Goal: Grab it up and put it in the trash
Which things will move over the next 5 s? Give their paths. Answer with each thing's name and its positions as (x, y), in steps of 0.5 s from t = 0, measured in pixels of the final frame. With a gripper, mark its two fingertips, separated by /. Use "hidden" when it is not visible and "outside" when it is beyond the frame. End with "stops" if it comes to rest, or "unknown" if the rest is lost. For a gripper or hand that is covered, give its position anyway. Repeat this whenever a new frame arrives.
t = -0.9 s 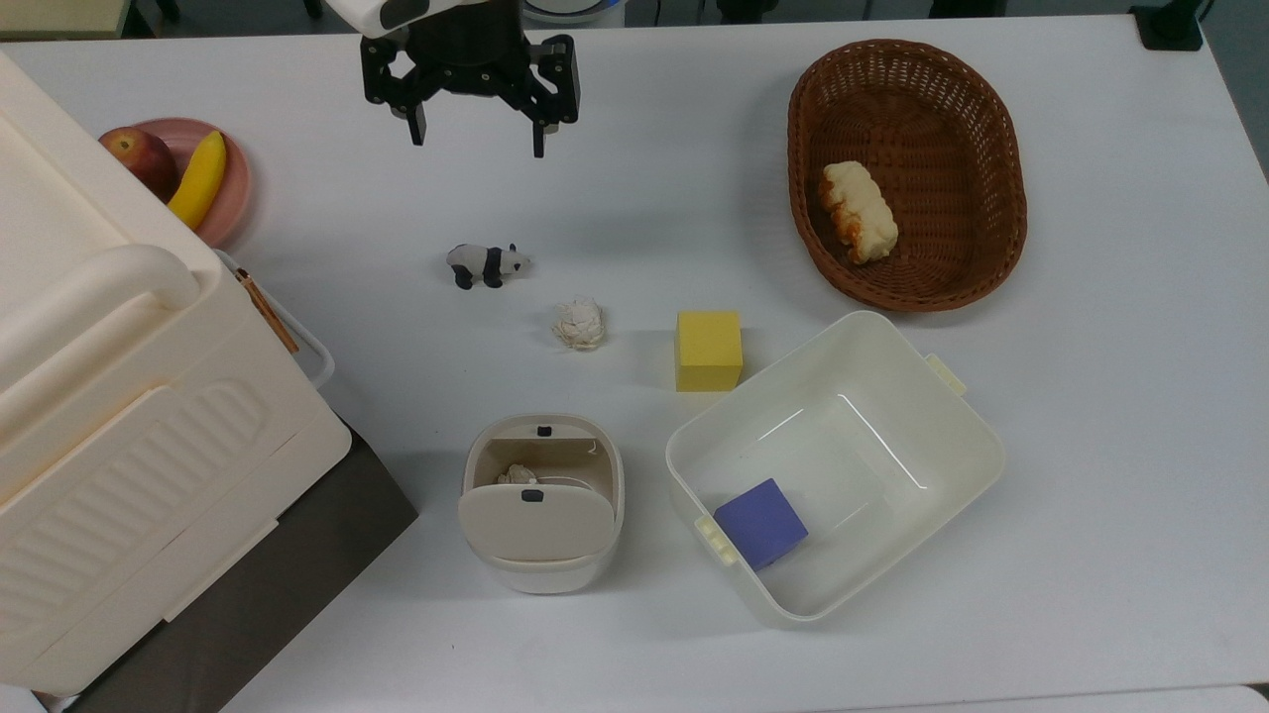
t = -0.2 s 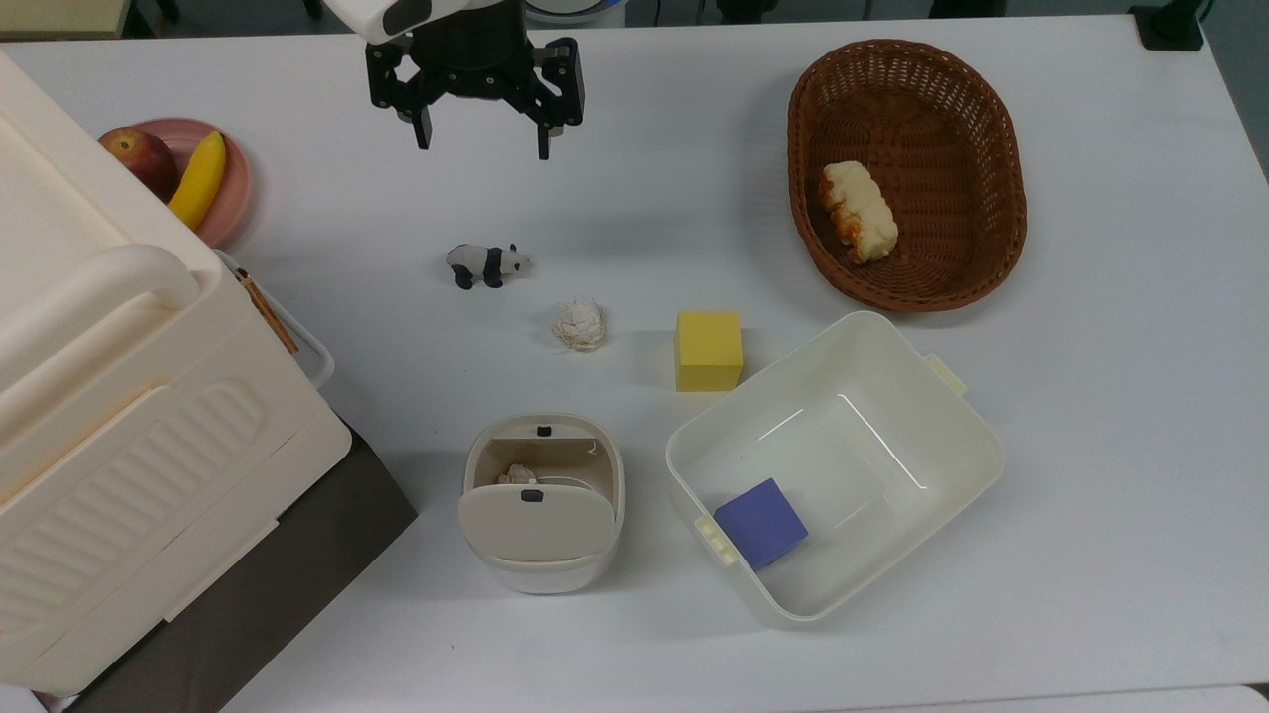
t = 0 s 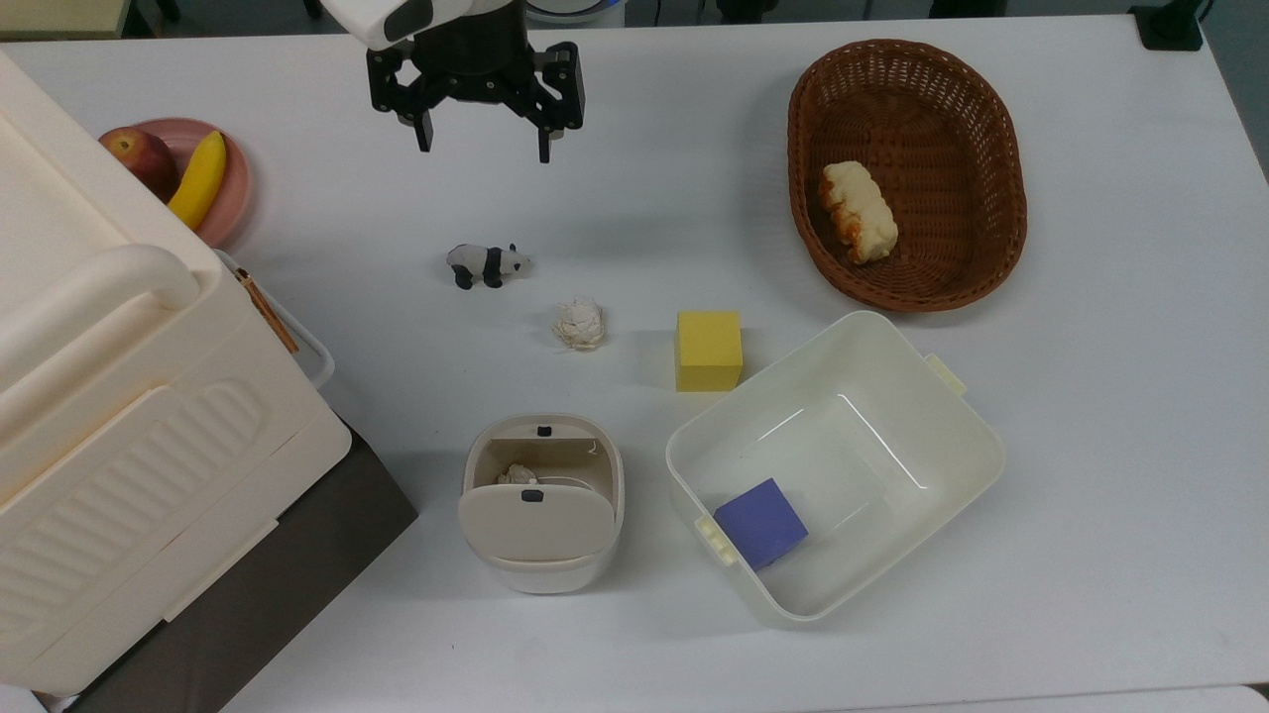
crumpled white paper ball: (579, 325) (579, 325) (579, 325) (579, 325) (579, 325) (579, 325) (583, 329) (559, 348) hidden hidden hidden
gripper: (433, 143)/(540, 153) (440, 154)/(544, 162) (450, 166)/(555, 168) (474, 194)/(572, 189) (517, 278)/(604, 268) (555, 324)/(631, 309) (580, 324)/(593, 321) (556, 331)/(567, 329) (501, 408)/(575, 407) (473, 378)/(584, 381) (444, 198)/(550, 208)

